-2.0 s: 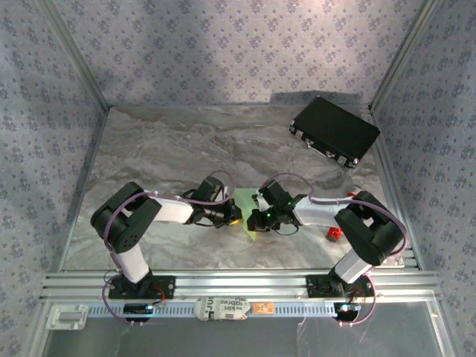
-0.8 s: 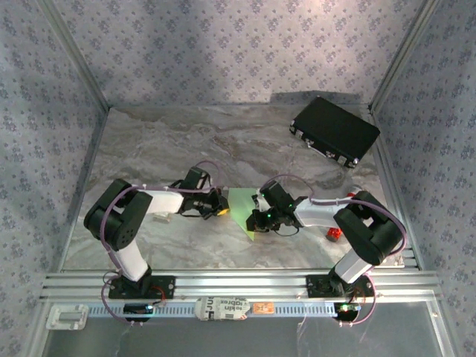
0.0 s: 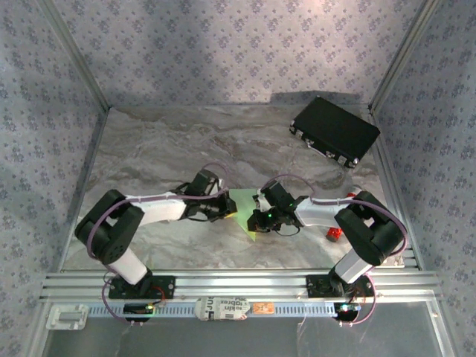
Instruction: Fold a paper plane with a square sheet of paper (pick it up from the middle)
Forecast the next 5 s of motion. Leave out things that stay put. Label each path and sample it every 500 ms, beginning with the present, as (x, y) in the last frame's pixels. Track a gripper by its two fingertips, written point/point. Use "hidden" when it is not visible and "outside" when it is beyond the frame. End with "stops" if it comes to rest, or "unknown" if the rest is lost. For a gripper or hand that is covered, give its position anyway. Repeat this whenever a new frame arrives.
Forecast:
robot's left gripper: (236, 211)/(237, 211) (241, 218)/(241, 218) (241, 217)/(241, 217) (241, 218)/(241, 218) (240, 217)/(240, 217) (241, 217)/(241, 217) (241, 217)/(241, 217) (241, 216)/(241, 216) (250, 221)/(250, 220) (241, 218)/(242, 218) (229, 211)/(230, 210)
robot's right gripper: (249, 229)/(249, 229) (251, 228)/(251, 228) (243, 224)/(243, 224) (247, 226)/(247, 227) (240, 225)/(241, 225) (247, 233)/(249, 233) (262, 236)/(263, 236) (255, 231)/(256, 231) (255, 231)/(255, 231) (255, 230)/(255, 230) (262, 230)/(262, 230)

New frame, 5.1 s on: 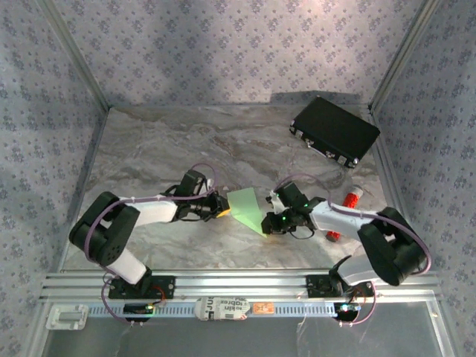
robot's left gripper: (229, 210)/(230, 208) (226, 209)/(229, 206) (223, 210)/(228, 205) (224, 208)/(232, 201) (228, 206)/(236, 198) (236, 203)/(240, 198) (239, 200)/(241, 198) (240, 197)/(241, 196) stops
robot's right gripper: (263, 230)/(264, 230) (261, 213)/(268, 214) (259, 212)/(261, 212) (261, 208)/(262, 208) (264, 208)/(264, 208) (264, 209)/(265, 209) (262, 209)/(270, 208) (252, 228)/(260, 220) (255, 226)/(262, 219) (257, 223)/(260, 220) (257, 222)/(259, 221)

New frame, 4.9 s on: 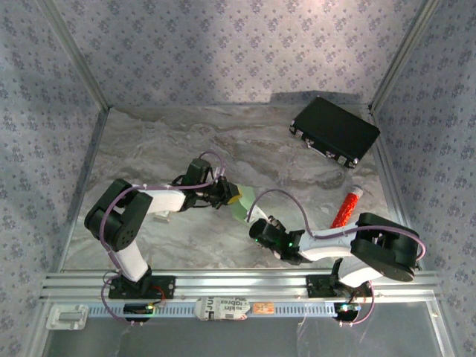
robot's left gripper: (241, 196)/(242, 195) (237, 197)/(243, 189) (227, 195)/(235, 185) (226, 198)/(232, 191) (229, 200)/(230, 199) (238, 205)/(239, 205) (239, 204)/(239, 203) (239, 207)/(240, 206) (241, 204)/(243, 202) stops
robot's right gripper: (257, 223)/(259, 221) (257, 222)/(257, 222) (253, 221)/(253, 221) (250, 221)/(251, 221) (248, 220)/(248, 220) stops

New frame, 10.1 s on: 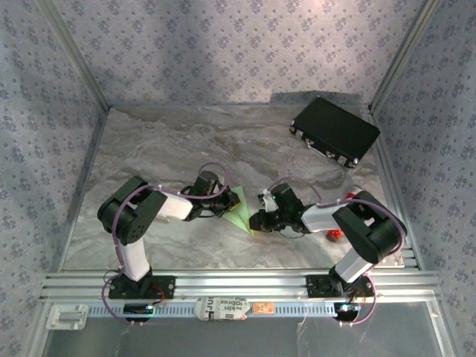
robot's right gripper: (248, 226)/(248, 226) (249, 229)/(251, 229) (250, 229)/(251, 229) (253, 231)/(253, 231) (254, 226)/(257, 226) (240, 220)/(241, 220) (243, 225)/(244, 225) (246, 227)/(246, 227) (251, 231)/(251, 231) (259, 236)/(259, 236) (243, 216)/(243, 216)

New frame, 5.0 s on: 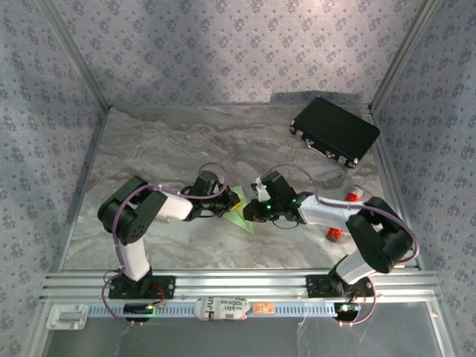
robot's left gripper: (240, 202)/(240, 202) (240, 202)/(240, 202) (240, 202)/(240, 202) (242, 197)/(242, 197) (243, 212)/(243, 212) (240, 209)/(240, 209) (231, 200)/(231, 200) (227, 194)/(227, 194) (223, 188)/(223, 188) (221, 180)/(222, 179) (239, 203)/(240, 203)

